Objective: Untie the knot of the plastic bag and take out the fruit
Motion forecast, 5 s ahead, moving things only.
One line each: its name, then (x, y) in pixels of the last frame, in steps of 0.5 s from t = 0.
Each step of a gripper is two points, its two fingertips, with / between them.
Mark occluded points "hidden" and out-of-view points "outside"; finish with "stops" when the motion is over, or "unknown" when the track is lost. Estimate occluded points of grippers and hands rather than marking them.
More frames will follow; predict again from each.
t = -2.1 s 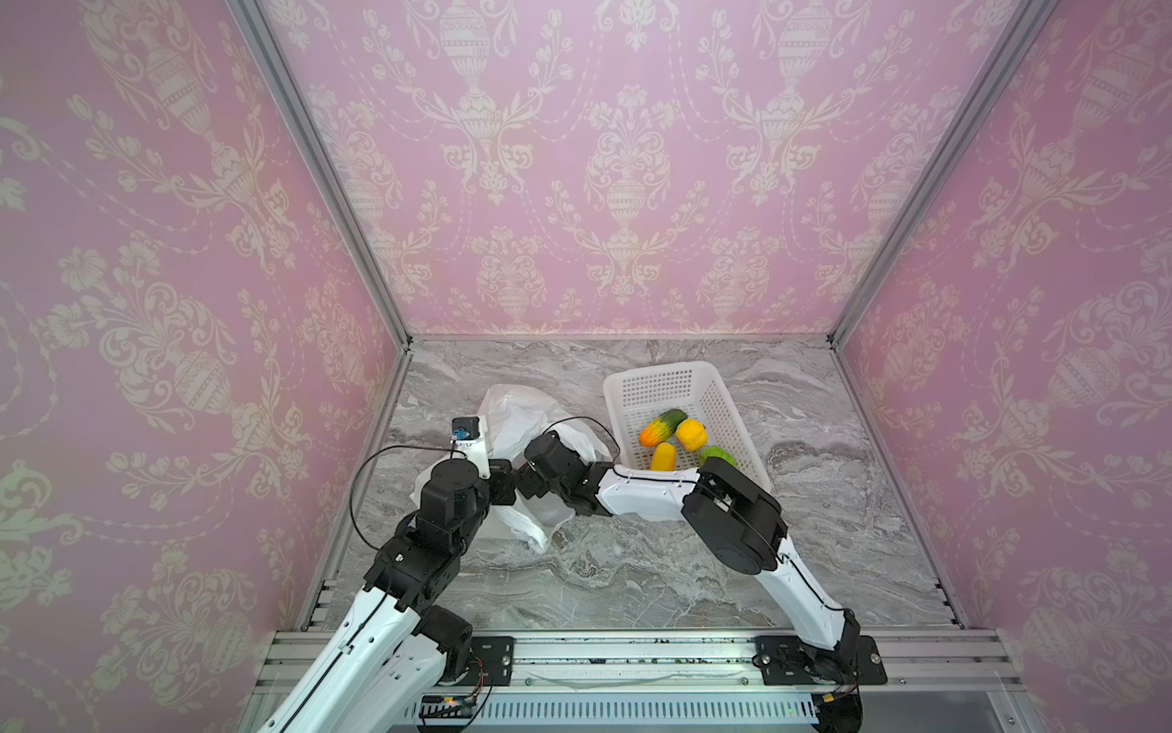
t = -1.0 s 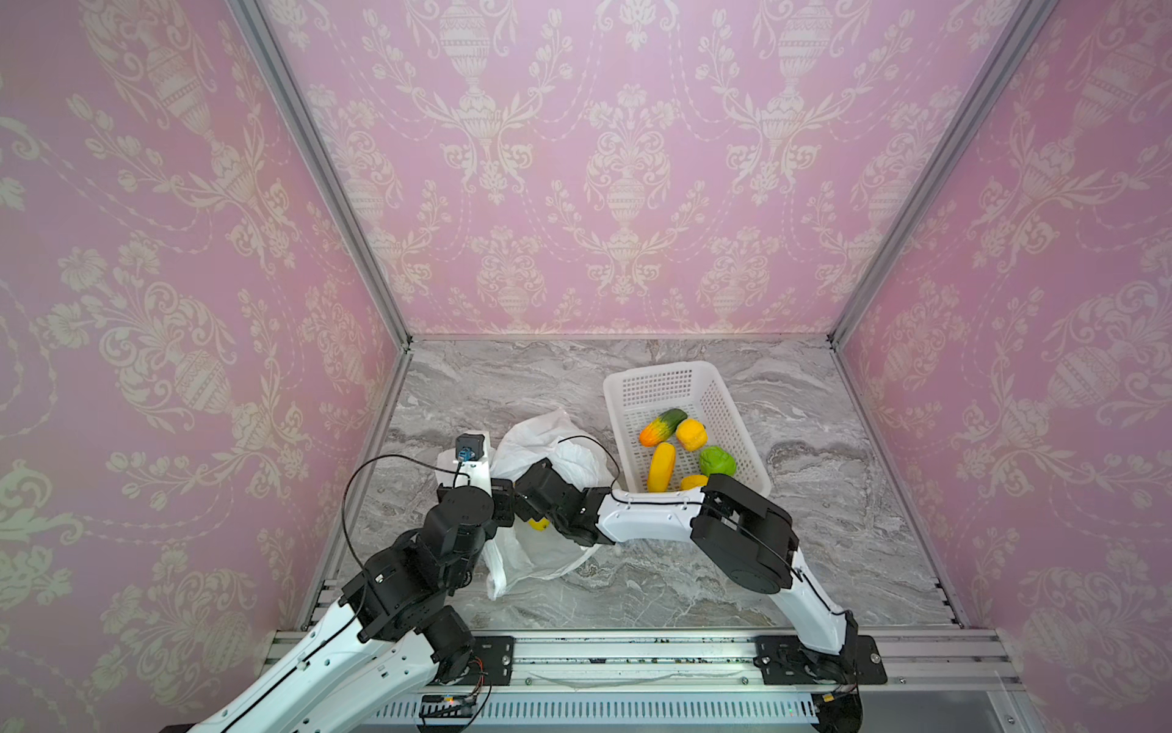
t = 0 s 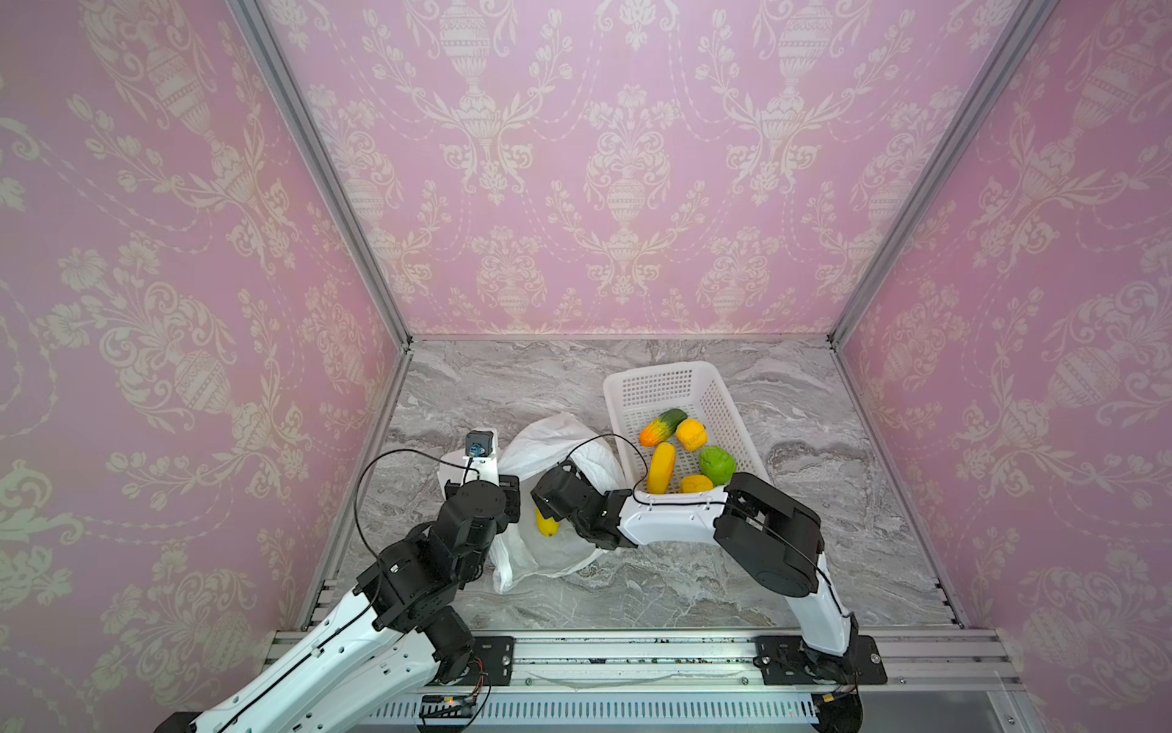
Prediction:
red round fruit: hidden hidden hidden hidden hidden (599, 513) (638, 487) (684, 460) stops
long yellow fruit: (544, 513) (559, 524) (565, 526) (566, 526) (559, 525) stops
robot's right gripper: (541, 484)/(577, 463) (559, 497)/(594, 476) (562, 513)/(599, 483) (590, 523)/(618, 496) (573, 518)/(598, 494) (581, 526)/(601, 502) (604, 530)/(622, 503) (677, 449)/(704, 443) (674, 458)/(700, 457) (669, 457)/(705, 455) (685, 452)/(715, 450)

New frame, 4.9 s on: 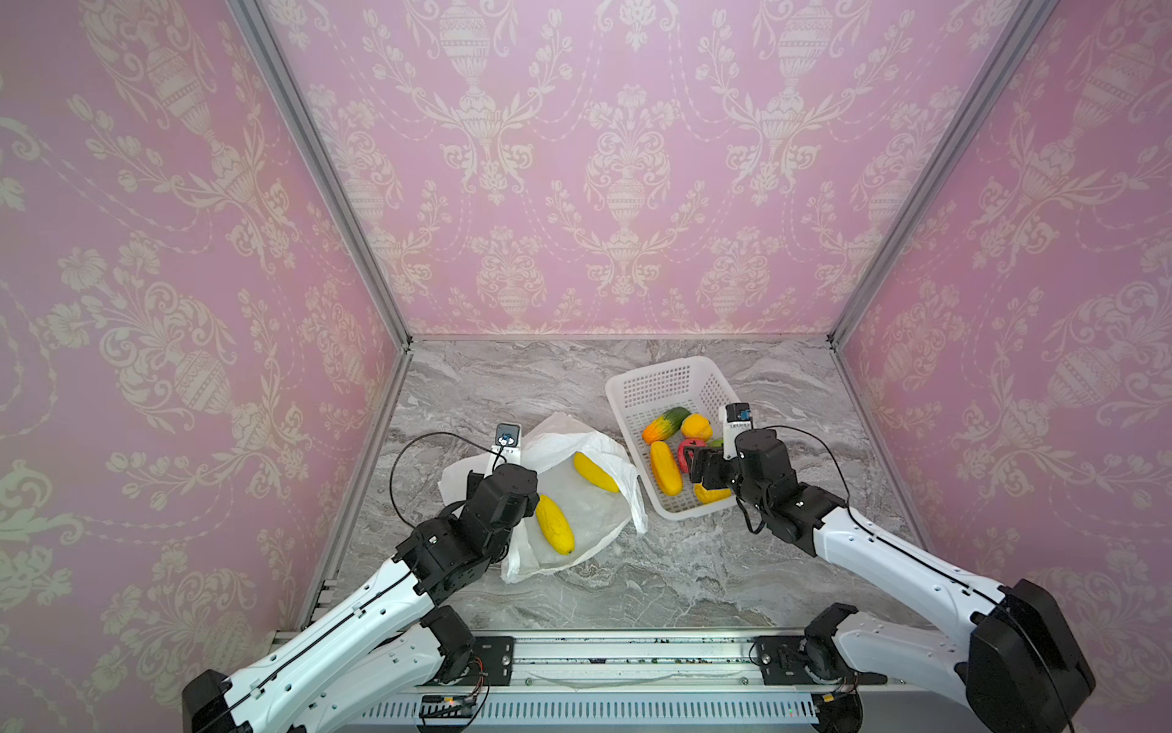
white plastic bag: (546, 495) (544, 495) (544, 495) (544, 495) (542, 495) (543, 495) (554, 495) (573, 500) stops
long yellow fruit: (555, 524) (555, 524) (555, 524) (555, 524) (555, 524) (554, 523) (577, 514) (635, 502) (718, 453) (683, 442) (650, 416)
long yellow fruit: (595, 473) (595, 473) (595, 473) (595, 473) (593, 473) (595, 469) (600, 469) (613, 492) (613, 504) stops
robot's right gripper: (684, 450)/(719, 447) (660, 477)/(685, 461) (572, 558)/(585, 527) (563, 542)/(577, 517) (549, 520)/(569, 496) (540, 528)/(561, 503) (570, 521)/(583, 506) (620, 512)/(631, 497) (706, 451)/(720, 448) (679, 448)/(691, 446) (643, 393)/(654, 393)

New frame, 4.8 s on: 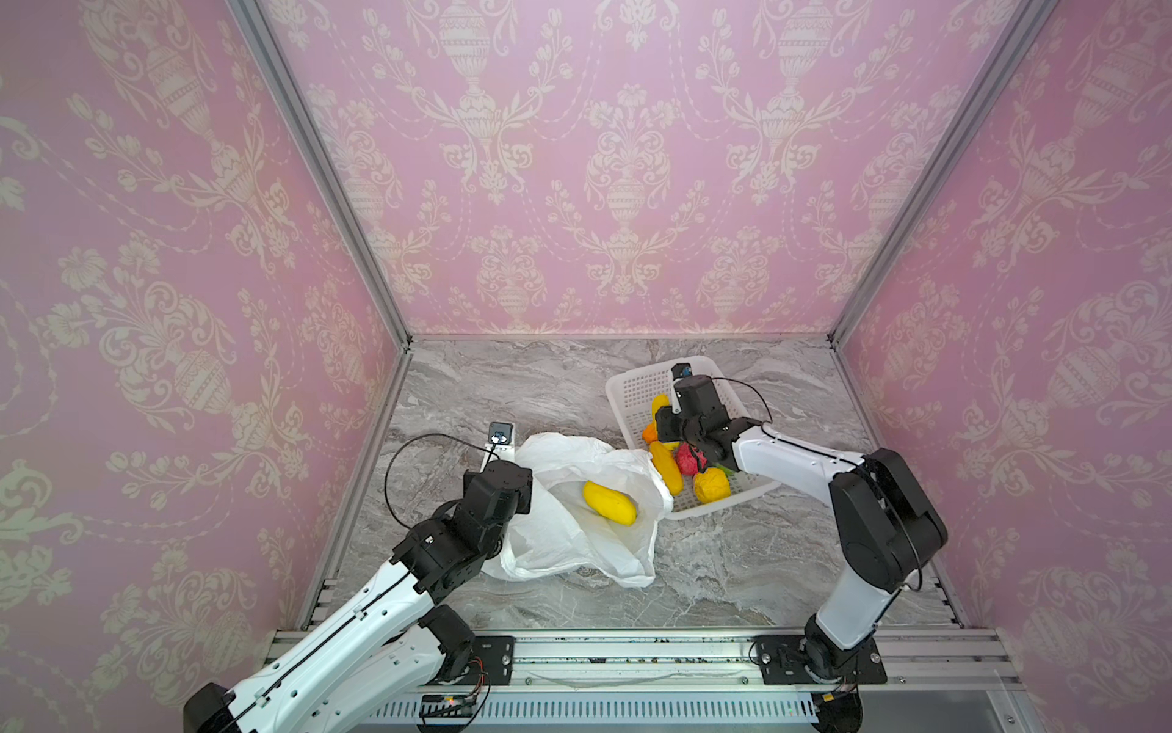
long yellow fruit: (661, 416) (634, 416) stops
long yellow fruit: (610, 502) (610, 502) (610, 502) (610, 502) hidden hidden (615, 497) hidden (603, 482) (599, 487) (681, 429)
robot's right gripper: (658, 416)/(669, 415) (621, 402)/(642, 402) (646, 400)/(678, 400) (628, 461)/(652, 438) (564, 524)/(578, 501) (583, 514)/(601, 495) (584, 503)/(615, 476) (597, 490)/(620, 475) (593, 491)/(610, 479) (589, 503)/(601, 489) (665, 443)/(679, 434)

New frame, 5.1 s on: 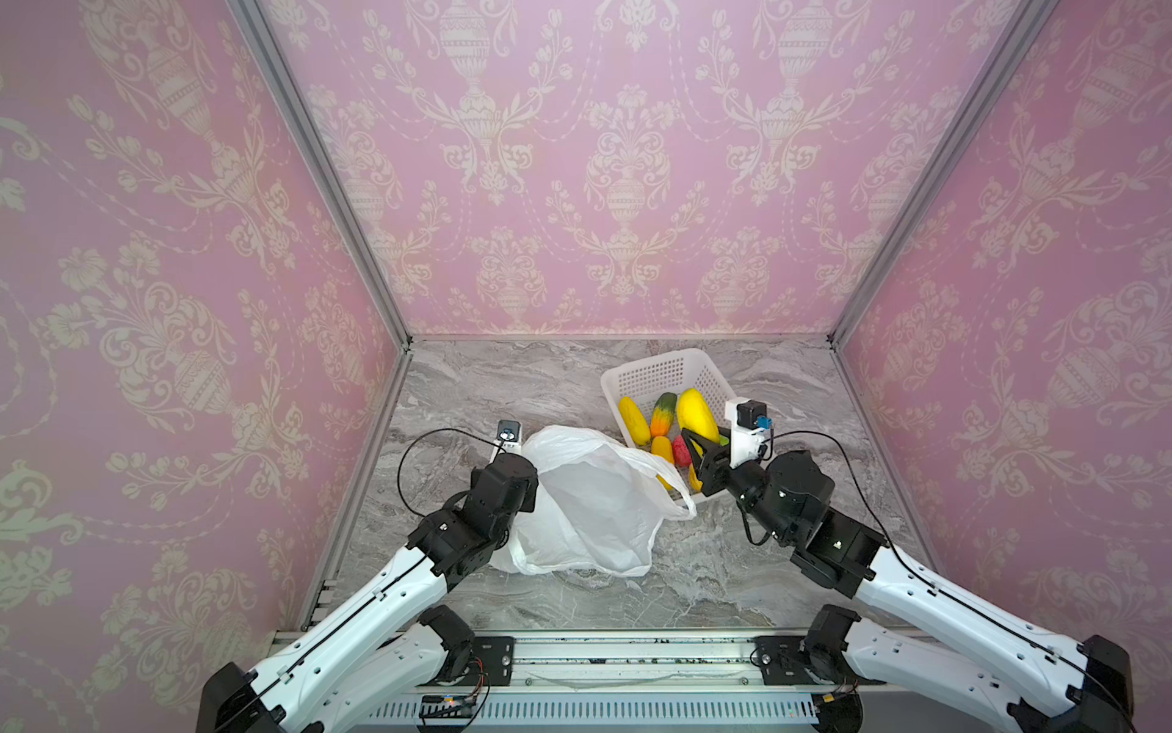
white plastic bag: (584, 500) (584, 500) (584, 500) (572, 487) (553, 456) (545, 418) (548, 416) (518, 449) (542, 432) (553, 413) (544, 412)
long yellow fruit: (698, 418) (710, 410) (698, 377) (697, 393) stops
robot's left gripper: (514, 462)/(515, 462) (513, 462)/(514, 462) (513, 462)/(514, 462) (501, 454)/(502, 454) (486, 403)/(487, 403) (496, 356)/(497, 356) (448, 368)/(500, 360) (436, 403)/(487, 396) (501, 383)/(540, 376) (518, 404)/(559, 398) (457, 419)/(505, 410)
robot's right gripper: (684, 430)/(699, 425) (701, 418)/(714, 420) (691, 383)/(704, 384) (689, 392)/(715, 392) (702, 390)/(733, 391) (712, 393)/(745, 394) (750, 366)/(796, 381) (805, 391)/(850, 413) (800, 411)/(845, 431) (798, 400)/(842, 417) (789, 404)/(833, 420)

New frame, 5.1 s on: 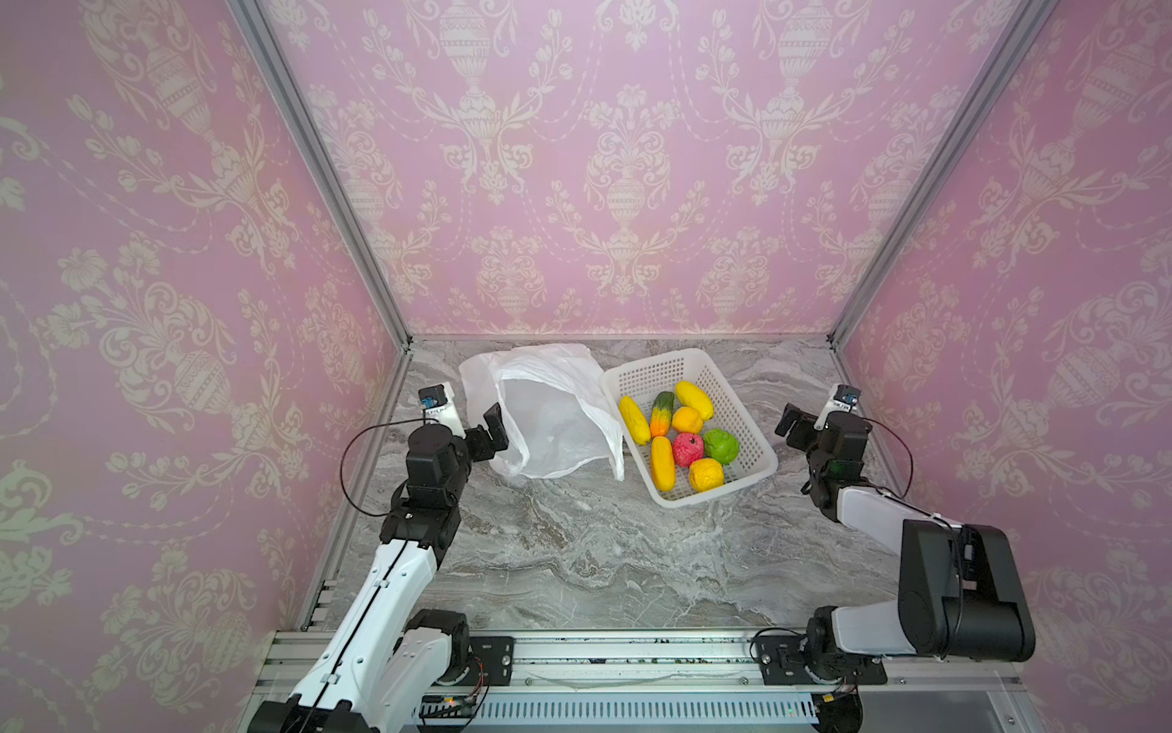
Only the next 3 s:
robot's left gripper: (450, 416)/(498, 407) (394, 435)/(443, 412) (413, 464)/(458, 445) (447, 443)/(490, 438) stops
robot's right gripper: (789, 405)/(833, 421) (777, 422)/(821, 433) (753, 416)/(796, 420) stops

